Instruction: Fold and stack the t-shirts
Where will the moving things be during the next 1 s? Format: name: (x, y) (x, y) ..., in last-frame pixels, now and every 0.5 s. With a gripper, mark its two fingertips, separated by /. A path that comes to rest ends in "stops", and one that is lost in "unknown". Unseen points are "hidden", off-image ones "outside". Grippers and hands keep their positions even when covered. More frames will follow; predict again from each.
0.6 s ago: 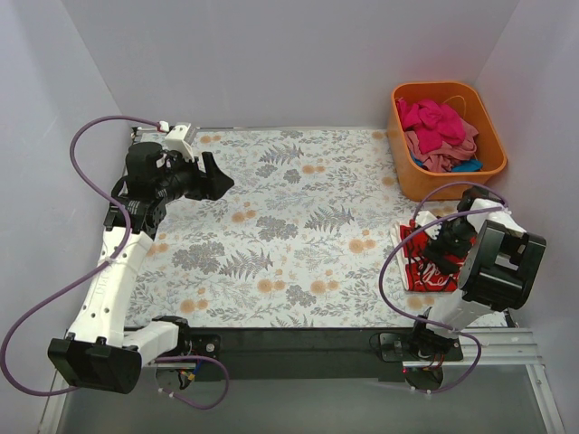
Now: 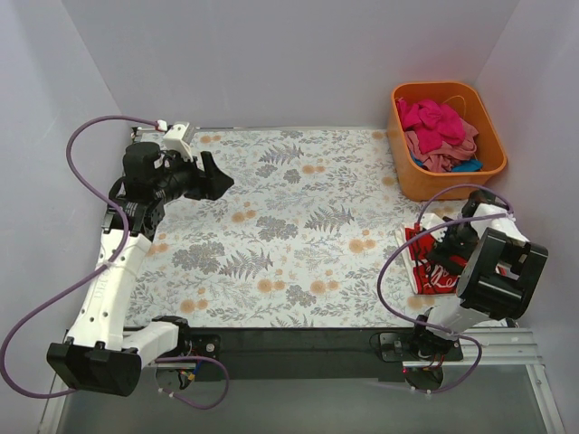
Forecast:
robot's left gripper: (213, 176)/(233, 179) (211, 178)/(233, 182) (211, 213)/(236, 214)
robot's right gripper: (453, 274)/(462, 249) (456, 247)/(469, 219) (381, 236)/(400, 217)

